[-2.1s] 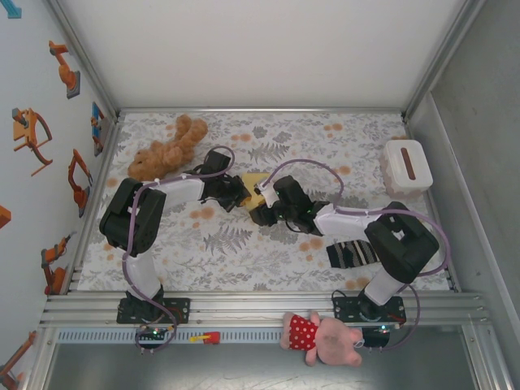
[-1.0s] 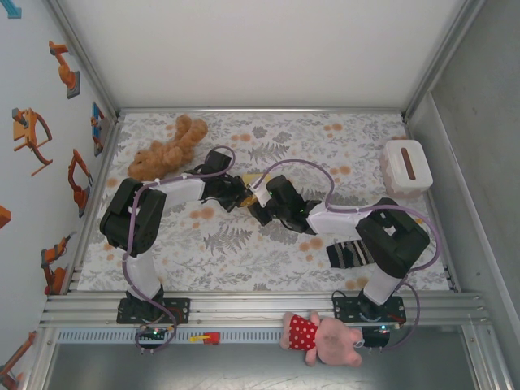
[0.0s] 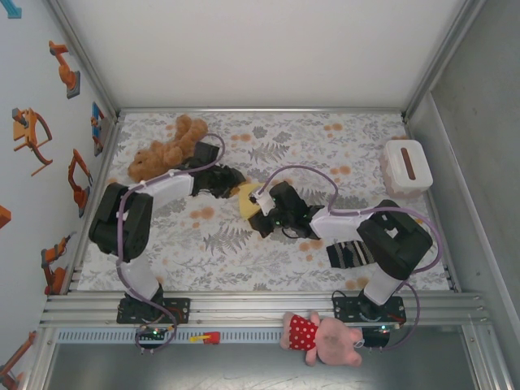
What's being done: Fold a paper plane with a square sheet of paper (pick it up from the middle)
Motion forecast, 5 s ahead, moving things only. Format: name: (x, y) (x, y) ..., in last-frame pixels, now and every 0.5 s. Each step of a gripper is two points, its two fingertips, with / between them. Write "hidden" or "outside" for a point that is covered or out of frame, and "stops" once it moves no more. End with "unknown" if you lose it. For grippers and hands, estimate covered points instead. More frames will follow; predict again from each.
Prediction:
robot's left gripper: (240, 188)/(245, 183) (251, 194)/(254, 191) (251, 195)/(254, 193) (251, 195)/(254, 193) (251, 194)/(255, 192) (242, 195)/(247, 191) (248, 198)/(251, 196) (252, 208)/(254, 206) (252, 212)/(253, 211) stops
robot's right gripper: (248, 220)/(249, 220) (250, 219)/(250, 219) (258, 215)/(258, 215) stops

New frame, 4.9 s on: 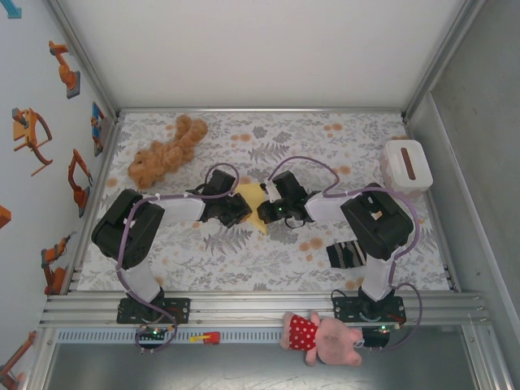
robot's left gripper: (249, 215)/(251, 214) (244, 191)/(246, 189) (245, 195)/(247, 194) (246, 196)/(248, 194) (245, 195)/(248, 193) (248, 202)/(251, 200) (251, 211)/(253, 210) (249, 215)/(251, 214) stops

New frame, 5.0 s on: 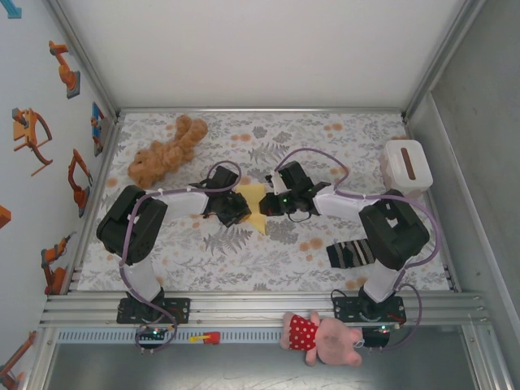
robot's right gripper: (259, 210)/(259, 210) (252, 224)/(252, 224) (254, 226)/(254, 226) (255, 226)/(256, 226) (266, 237)/(266, 237) (260, 228)/(260, 228) stops

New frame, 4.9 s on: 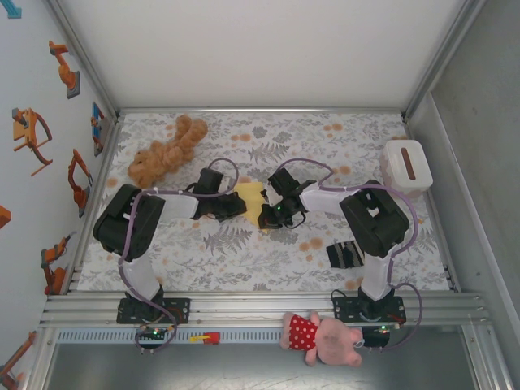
robot's left gripper: (245, 210)/(246, 210) (233, 202)/(234, 201) (218, 198)/(226, 192) (231, 212)/(238, 205) (238, 209)/(241, 205) (243, 202)/(246, 198) (246, 203)/(247, 203) (242, 201)/(242, 201) stops
robot's right gripper: (261, 228)/(261, 228) (261, 227)/(261, 227) (252, 205)/(259, 207) (255, 209)/(261, 211) (256, 208)/(260, 210) (256, 208)/(260, 209) (256, 209)/(260, 209) (256, 201)/(262, 200) (252, 213)/(259, 209) stops

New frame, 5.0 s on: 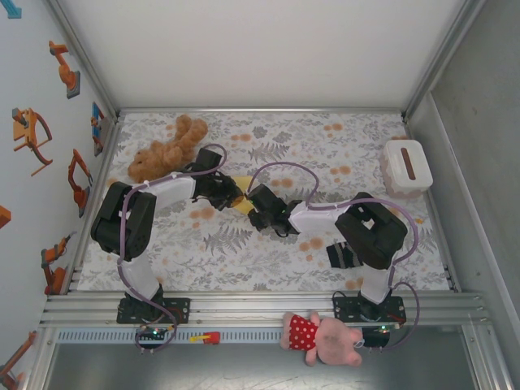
robot's left gripper: (241, 200)/(243, 198) (240, 199)/(242, 198) (241, 197)/(242, 197) (241, 198)/(242, 197) (241, 196)/(243, 194) (221, 183)/(229, 175) (220, 196)/(229, 187) (241, 199)/(248, 193) (246, 199)/(253, 193) (245, 202)/(252, 196) (243, 202)/(251, 196)

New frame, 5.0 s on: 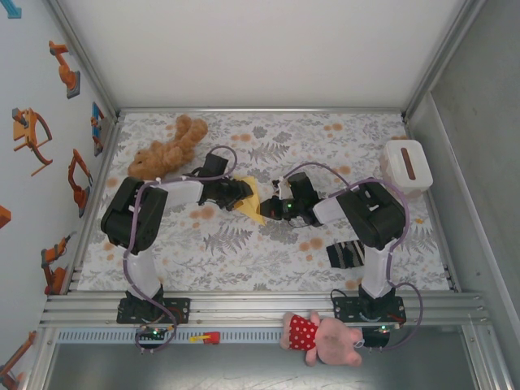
robot's left gripper: (243, 202)/(251, 196) (242, 203)/(250, 198) (242, 204)/(249, 199) (242, 205)/(249, 200) (242, 206)/(250, 200) (242, 206)/(250, 201) (242, 206)/(250, 201) (242, 206)/(251, 200) (242, 203)/(252, 197) (238, 176)/(245, 172) (255, 195)/(257, 193)

